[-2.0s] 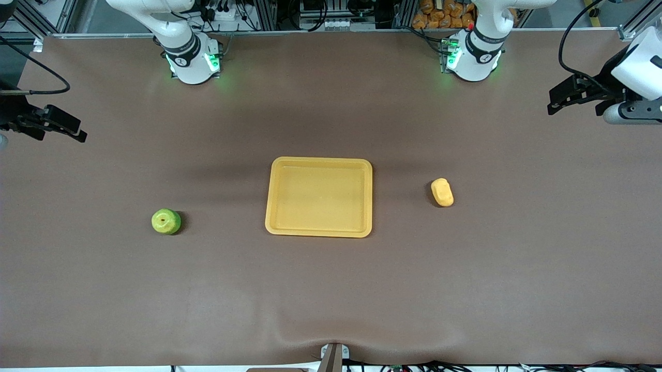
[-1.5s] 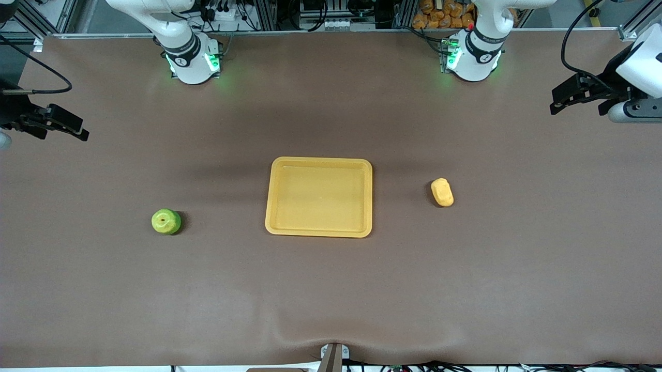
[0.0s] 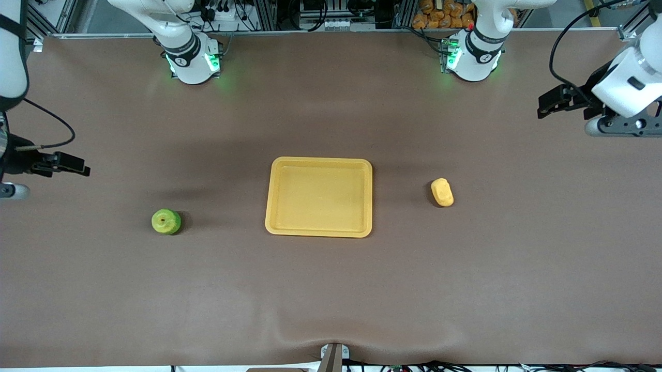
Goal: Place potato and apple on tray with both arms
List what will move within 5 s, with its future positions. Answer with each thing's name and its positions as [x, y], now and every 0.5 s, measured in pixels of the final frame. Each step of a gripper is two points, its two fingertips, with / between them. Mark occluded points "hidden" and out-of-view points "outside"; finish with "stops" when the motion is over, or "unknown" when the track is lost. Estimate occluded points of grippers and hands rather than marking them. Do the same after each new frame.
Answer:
green apple: [165, 221] [165, 221] [165, 221] [165, 221] [165, 221] [165, 221] [165, 221] [165, 221] [165, 221] [176, 221] [195, 222]
robot's left gripper: [541, 114]/[584, 113] [523, 133]/[563, 132] [493, 146]/[530, 143] [472, 163]/[505, 160] [464, 173]/[493, 168] [450, 182]/[478, 178] [441, 191]/[466, 186] [435, 193]/[454, 187] [434, 193]/[447, 188] [418, 193]/[431, 190] [397, 192]/[413, 190]
robot's right gripper: [53, 173]/[88, 172] [92, 187]/[123, 182] [120, 203]/[148, 189] [135, 227]/[154, 204] [146, 240]/[155, 212] [154, 242]/[158, 214] [157, 239]/[160, 211] [158, 236]/[161, 208] [160, 233]/[163, 206] [161, 233]/[163, 209] [173, 235]/[175, 210]

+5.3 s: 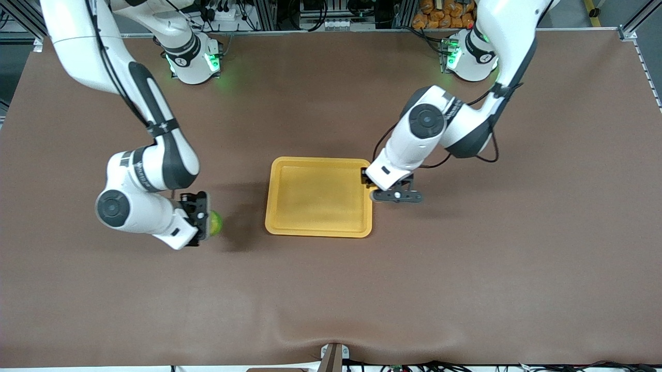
green apple: [208, 222] hidden hidden hidden hidden hidden hidden [284, 196] stops
robot's left gripper: [371, 187]/[388, 187] [360, 189]/[376, 191] [352, 189]/[367, 192] [350, 189]/[369, 191] [364, 201]/[393, 202] [438, 214]/[473, 210] [489, 206]/[527, 202] [509, 171]/[552, 166] [564, 146]/[609, 141] [580, 114]/[630, 111] [576, 105]/[623, 103]
robot's right gripper: [204, 234]/[204, 209] [251, 223]/[249, 197] [271, 212]/[271, 187] [278, 207]/[279, 183] [279, 207]/[280, 183] [280, 207]/[281, 184] [279, 209]/[280, 182] [272, 201]/[274, 173] [218, 218]/[229, 188] [156, 228]/[179, 200] [92, 198]/[125, 178]

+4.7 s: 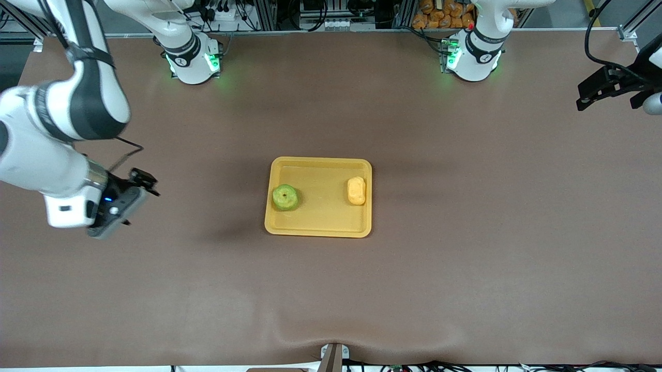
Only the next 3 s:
robot's left gripper: [581, 106]/[630, 103] [573, 105]/[620, 103] [571, 100]/[617, 98] [574, 83]/[620, 80] [571, 84]/[617, 81] stops
robot's right gripper: [129, 221]/[156, 194] [75, 178]/[113, 165] [42, 132]/[83, 129] [28, 124]/[70, 123] [27, 116]/[69, 115] stops

